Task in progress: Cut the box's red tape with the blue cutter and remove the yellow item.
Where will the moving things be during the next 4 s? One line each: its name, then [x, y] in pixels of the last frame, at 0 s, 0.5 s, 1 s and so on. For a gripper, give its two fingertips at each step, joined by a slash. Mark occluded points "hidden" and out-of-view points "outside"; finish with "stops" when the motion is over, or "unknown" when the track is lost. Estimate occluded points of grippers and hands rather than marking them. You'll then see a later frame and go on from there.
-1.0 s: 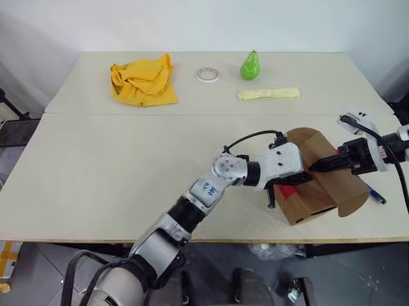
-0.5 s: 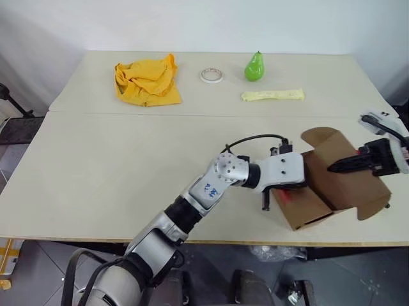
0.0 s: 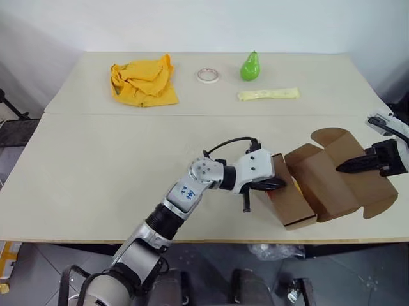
brown cardboard box: [328, 180] [315, 183] [302, 186] [291, 186] stops
yellow plush toy: [291, 187] hidden hidden [252, 190] [252, 190] [252, 191] [252, 191] [259, 178] [267, 138]
left gripper: [286, 185]/[284, 182] [266, 188]/[264, 185] [251, 192]/[250, 188] [236, 198]/[235, 188] [246, 199]/[244, 190] [255, 200]/[253, 192] [258, 202]/[259, 193] [263, 182]/[262, 173] [268, 135]/[264, 130]
right gripper: [336, 168]/[337, 170] [324, 172]/[326, 174] [311, 174]/[312, 176] [300, 176]/[302, 178] [318, 181]/[316, 198] [336, 187]/[330, 218] [353, 193]/[343, 237] [347, 183]/[334, 225] [333, 168]/[318, 208]

